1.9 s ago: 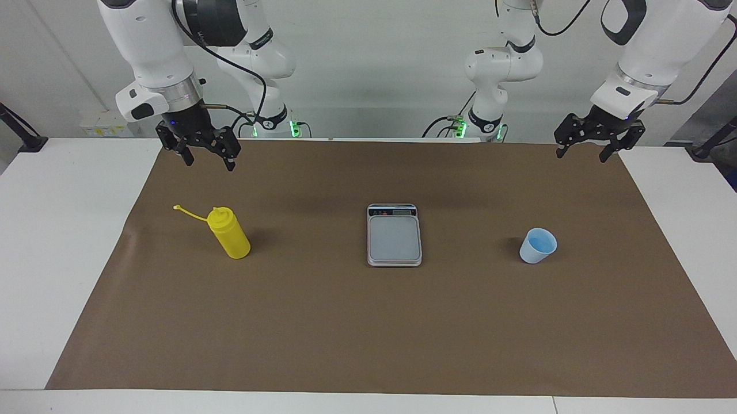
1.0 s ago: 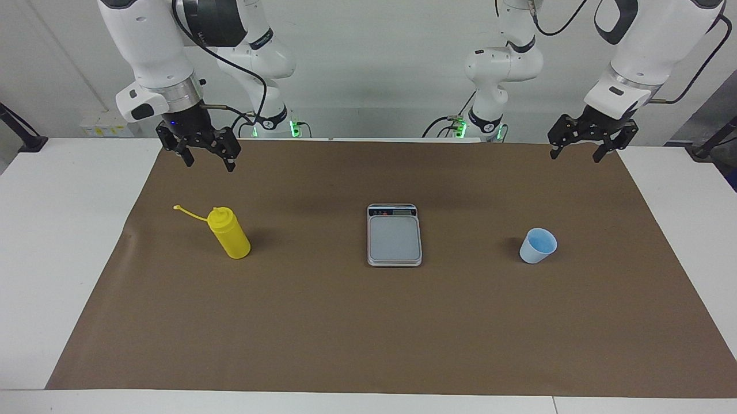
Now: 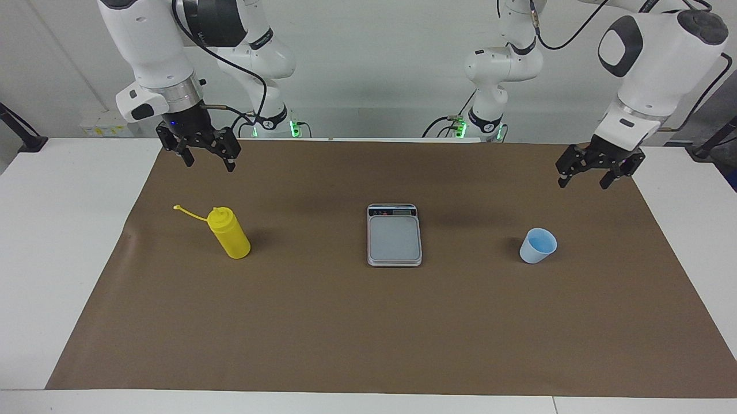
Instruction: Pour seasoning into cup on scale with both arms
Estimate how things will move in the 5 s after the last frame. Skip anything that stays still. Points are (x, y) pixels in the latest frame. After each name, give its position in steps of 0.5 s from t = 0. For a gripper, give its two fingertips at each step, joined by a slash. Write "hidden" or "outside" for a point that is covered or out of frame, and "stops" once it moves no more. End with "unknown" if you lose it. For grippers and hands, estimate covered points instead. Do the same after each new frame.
light blue cup: (538, 246) (538, 246) (538, 246) (538, 246) (538, 246) (538, 246) (542, 245) (497, 229) (441, 229) (409, 231) (400, 231)
robot's left gripper: (565, 183)/(603, 184) (564, 231)/(598, 230) (550, 241)/(581, 238) (542, 246)/(571, 242) (539, 247)/(560, 243) (549, 247)/(550, 247) (561, 237)/(562, 237) (511, 230)/(512, 230) (451, 230)/(452, 230) (415, 233)/(416, 233) (411, 231)/(412, 231)

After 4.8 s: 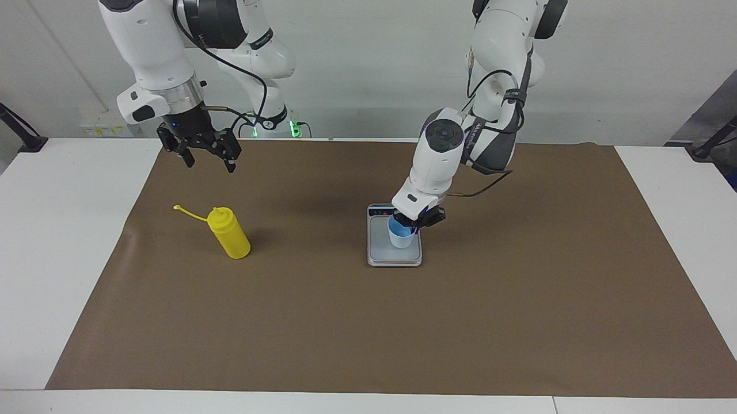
robot's left gripper: (412, 232)/(413, 232) (408, 230)/(409, 230) (407, 231)/(411, 230) (400, 229)/(430, 228) (449, 225)/(486, 225) (509, 209)/(548, 213) (549, 184)/(590, 187) (561, 165)/(604, 168) (559, 159)/(601, 163) stops
robot's right gripper: (193, 165)/(231, 170) (193, 165)/(231, 170) (193, 165)/(231, 170) (193, 165)/(231, 170) (192, 165)/(230, 170) (192, 165)/(230, 170) (188, 166)/(227, 169) (166, 179)/(207, 173) (159, 198)/(195, 184) (167, 216)/(197, 196) (186, 230)/(212, 208)

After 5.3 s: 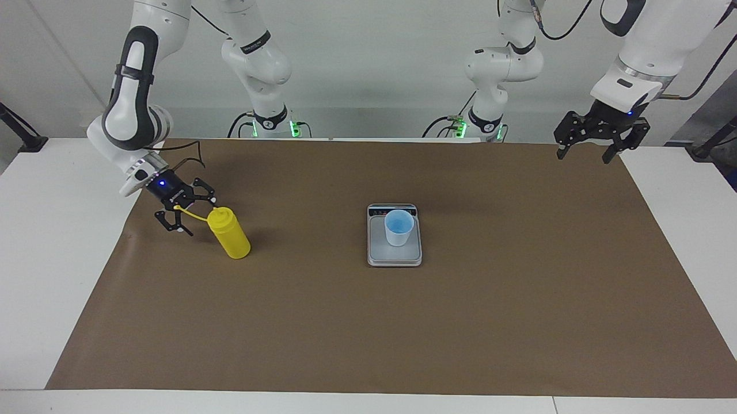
yellow squeeze bottle: (229, 233) (229, 233) (229, 233) (229, 234) (229, 235) (228, 237) (224, 233) (232, 225) (248, 228) (263, 231) (281, 229)
robot's right gripper: (194, 235)/(219, 212) (218, 242)/(240, 218) (223, 251)/(245, 226) (224, 252)/(246, 227) (234, 250)/(248, 234) (235, 251)/(247, 238) (227, 246)/(239, 232) (239, 241)/(249, 226) (254, 244)/(264, 230) (267, 248)/(277, 234) (298, 244)/(306, 231)

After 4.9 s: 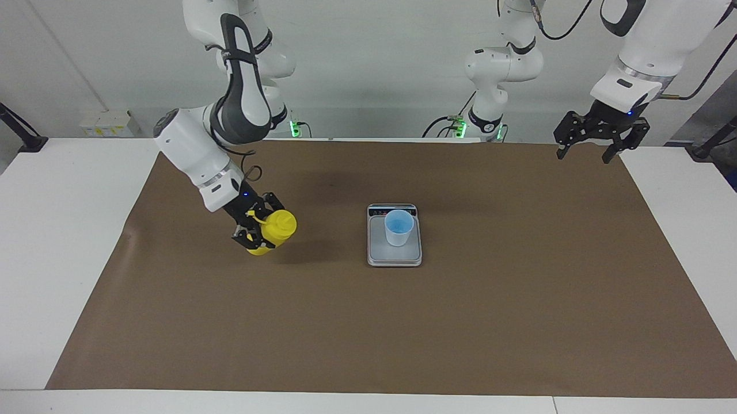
yellow squeeze bottle: (272, 231) (318, 222) (338, 224) (351, 224) (358, 221) (353, 223) (351, 221) (348, 218) (348, 217) (351, 216) (342, 212)
robot's right gripper: (295, 245)/(304, 232) (315, 239)/(322, 228) (341, 236)/(345, 225) (351, 240)/(350, 230) (360, 234)/(355, 225) (352, 240)/(346, 231) (348, 233)/(342, 224) (346, 233)/(340, 224) (346, 233)/(341, 224) (350, 232)/(346, 222) (336, 228)/(337, 218)

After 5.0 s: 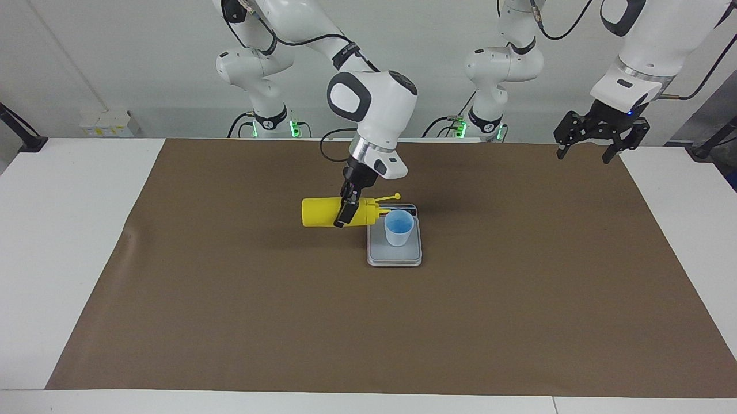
yellow squeeze bottle: (341, 212) (327, 213) (295, 215) (284, 219) (268, 228) (258, 233) (244, 237) (237, 238) (236, 241) stops
robot's right gripper: (334, 228)/(336, 217) (320, 230)/(326, 219) (296, 233)/(304, 220) (271, 244)/(280, 229) (266, 249)/(276, 234) (252, 253)/(264, 239) (248, 254)/(259, 240) (243, 253)/(254, 240) (241, 257)/(253, 240) (231, 260)/(252, 233) (220, 249)/(239, 223)

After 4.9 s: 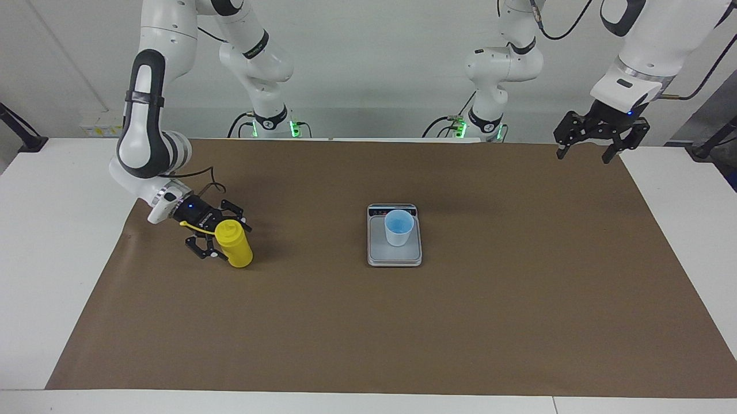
robot's right gripper: (225, 252)/(244, 226) (198, 241)/(217, 215) (161, 227)/(188, 202) (161, 211)/(197, 191) (185, 197)/(226, 186) (221, 174)/(265, 170) (208, 167)/(251, 168) (197, 169)/(239, 171) (201, 172)/(242, 173) stops

